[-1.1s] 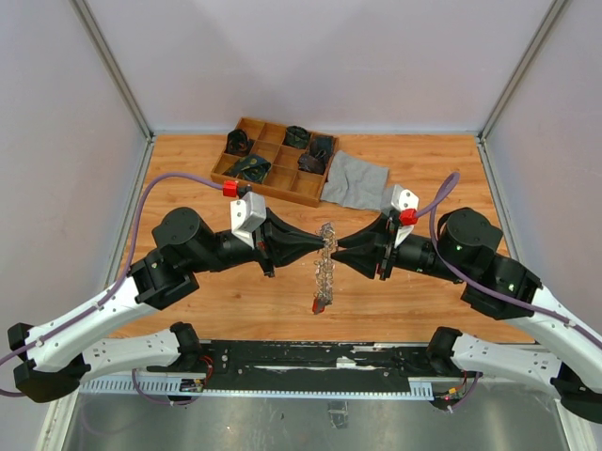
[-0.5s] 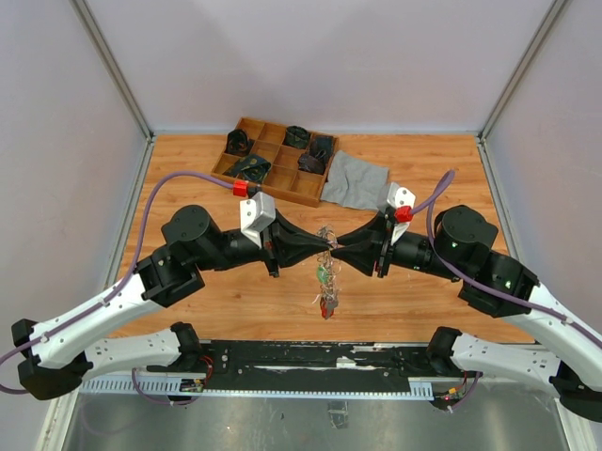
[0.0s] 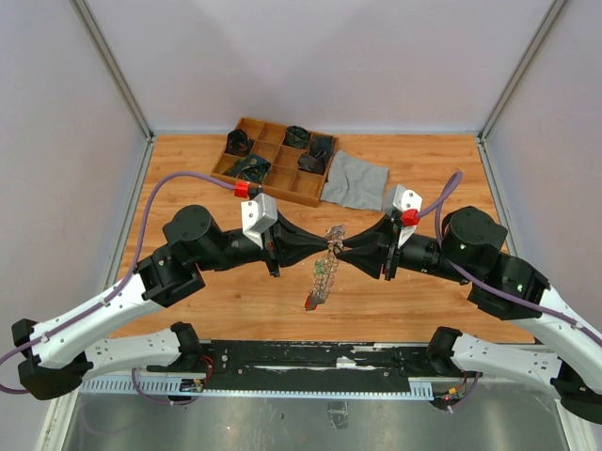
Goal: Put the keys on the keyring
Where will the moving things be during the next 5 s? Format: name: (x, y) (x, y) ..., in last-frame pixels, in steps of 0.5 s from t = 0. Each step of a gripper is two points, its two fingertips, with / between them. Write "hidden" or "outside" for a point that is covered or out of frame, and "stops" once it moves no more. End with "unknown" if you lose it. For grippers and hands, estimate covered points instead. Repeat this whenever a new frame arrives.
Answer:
large metal keyring disc: (327, 264) (329, 264) (328, 265) (329, 265) (328, 263) (326, 255) (314, 259) (312, 260) (311, 263) (304, 268) (304, 269)
key with red tag: (309, 303) (316, 304) (326, 306) (324, 306) (321, 304) (323, 295) (319, 288) (327, 279) (328, 279) (309, 300) (308, 302)
key with green tag: (319, 269) (321, 269) (325, 271) (325, 271) (323, 269) (322, 263) (310, 263) (310, 261) (309, 267) (286, 291) (285, 294)
black-headed key: (338, 249) (340, 250) (339, 251) (337, 252) (336, 250) (332, 249) (317, 255) (313, 254) (307, 256) (296, 278) (297, 276)
robot's left gripper: (329, 244)/(329, 244) (328, 244)/(328, 244) (329, 245)/(329, 245) (329, 245)/(329, 245) (330, 248)/(330, 248) (327, 238)/(327, 238) (315, 232)/(315, 232) (305, 246)/(305, 246) (304, 241)/(304, 241) (279, 264)/(288, 268) (249, 241)/(279, 247)
robot's right gripper: (337, 252)/(340, 243) (341, 254)/(343, 246) (339, 253)/(342, 244) (337, 254)/(340, 246) (338, 252)/(341, 244) (344, 253)/(354, 233) (352, 244)/(374, 220) (348, 255)/(378, 229) (348, 263)/(378, 239) (343, 265)/(373, 242) (360, 259)/(391, 237)

